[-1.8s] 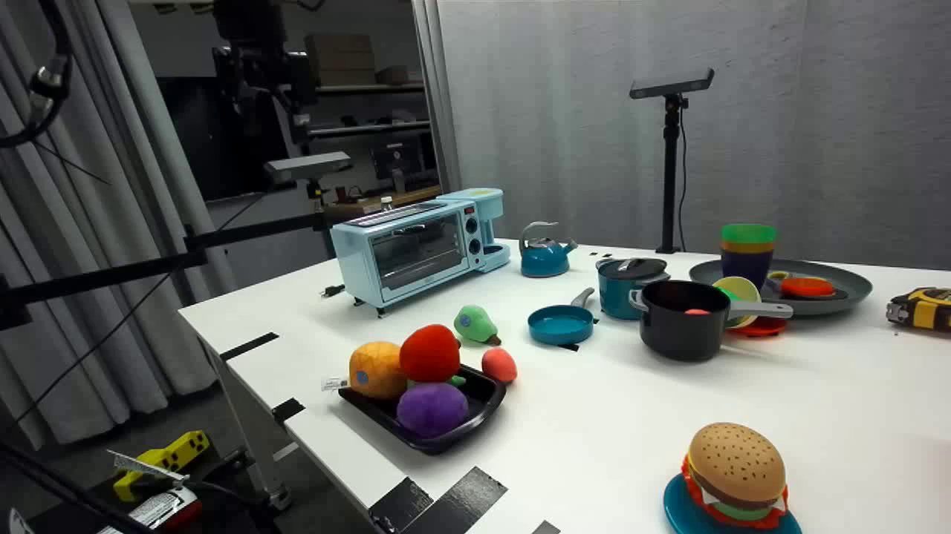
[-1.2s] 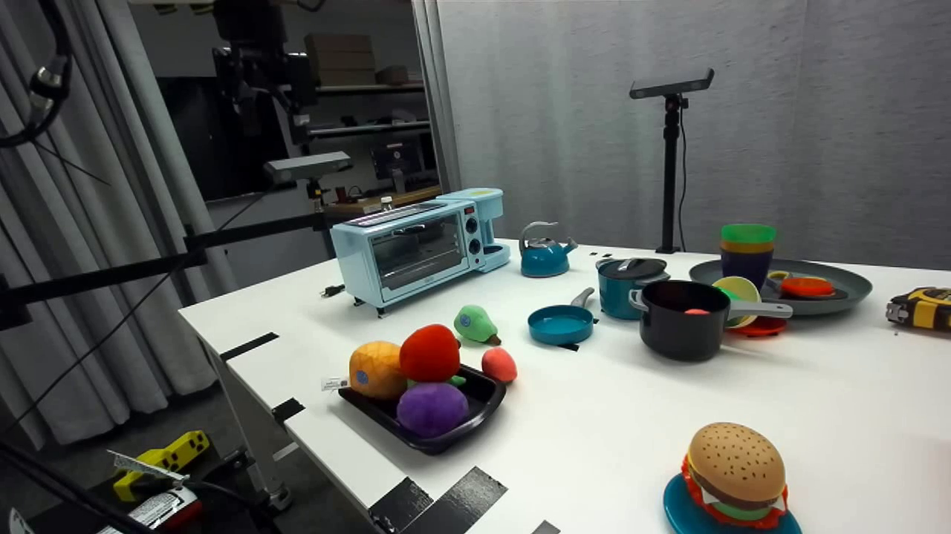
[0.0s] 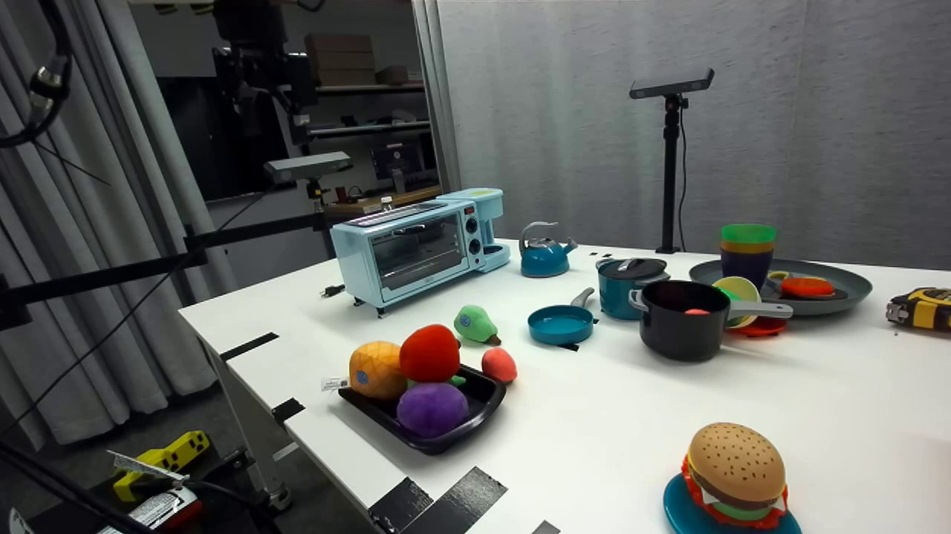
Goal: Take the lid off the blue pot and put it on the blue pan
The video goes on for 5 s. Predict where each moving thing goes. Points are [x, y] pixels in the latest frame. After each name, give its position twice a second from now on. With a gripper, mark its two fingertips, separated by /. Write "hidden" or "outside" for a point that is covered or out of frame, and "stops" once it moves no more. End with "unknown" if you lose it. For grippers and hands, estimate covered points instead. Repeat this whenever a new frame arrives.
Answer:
gripper: [301, 141]/[256, 133] [300, 141]/[256, 133] [294, 135]/[249, 127] [247, 54]/[201, 58] [243, 54]/[197, 59] [266, 62]/[219, 67] [426, 144]/[373, 145] [501, 153]/[446, 157] [506, 149]/[450, 154] [504, 151]/[448, 156] [509, 147]/[458, 151]

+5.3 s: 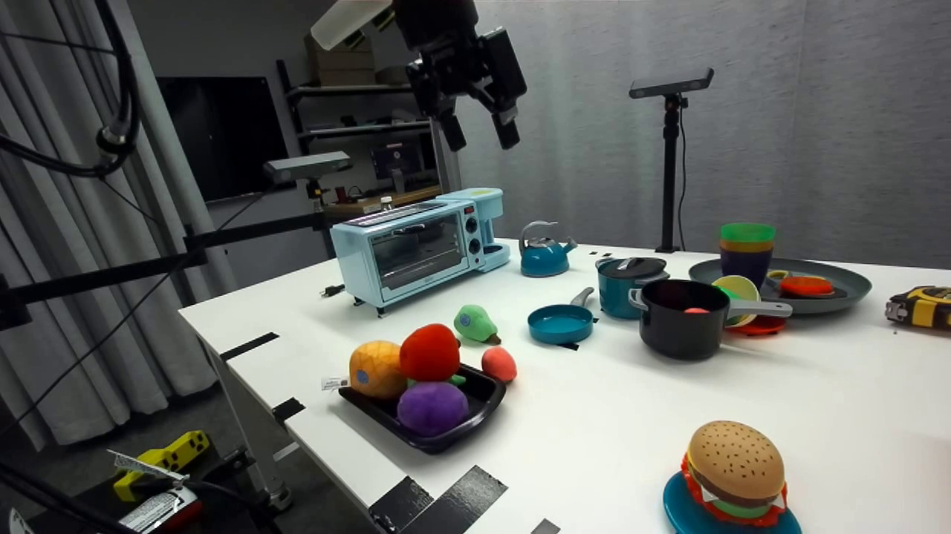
gripper: [513, 146]/[464, 150] [538, 187]/[490, 187] [539, 184]/[491, 184] [538, 186]/[490, 186] [545, 187]/[497, 186] [575, 203]/[528, 200] [579, 197]/[535, 194] [580, 203]/[536, 200] [602, 238]/[559, 232] [629, 246]/[589, 239] [637, 249]/[597, 241]

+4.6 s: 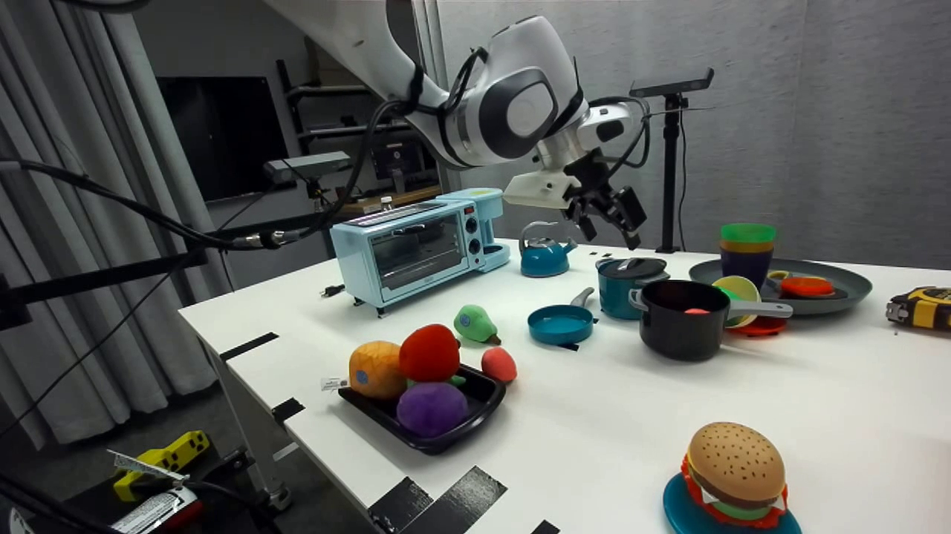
grey translucent pot lid: [632, 268] [632, 268] [632, 268] [632, 268] [632, 268] [632, 268] [634, 263] [637, 258] [616, 243] [589, 227] [583, 224]
gripper: [634, 246]/[593, 239] [637, 249]/[597, 241] [632, 252]/[593, 244] [636, 258]/[598, 249] [642, 254]/[605, 246] [646, 264]/[611, 255] [646, 259]/[631, 255] [644, 254]/[638, 252] [639, 222]/[633, 221] [599, 217]/[593, 216] [578, 221]/[572, 219]

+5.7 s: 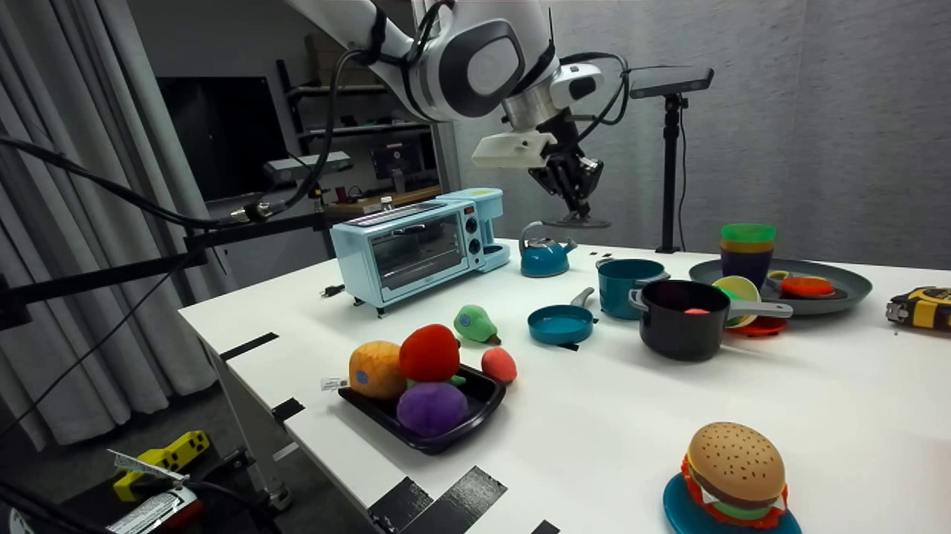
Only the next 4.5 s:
grey translucent pot lid: [576, 223] [571, 226] [577, 225] [586, 224] [584, 225] [577, 227] [571, 233] [571, 239] [585, 262] [611, 299]
gripper: [585, 214]/[579, 213] [578, 219]/[572, 218] [580, 220]/[574, 219] [597, 212]/[590, 213] [594, 215]/[587, 215] [586, 217]/[579, 217] [578, 224]/[571, 224] [577, 227]/[571, 226] [587, 227]/[563, 227] [600, 221]/[553, 222]

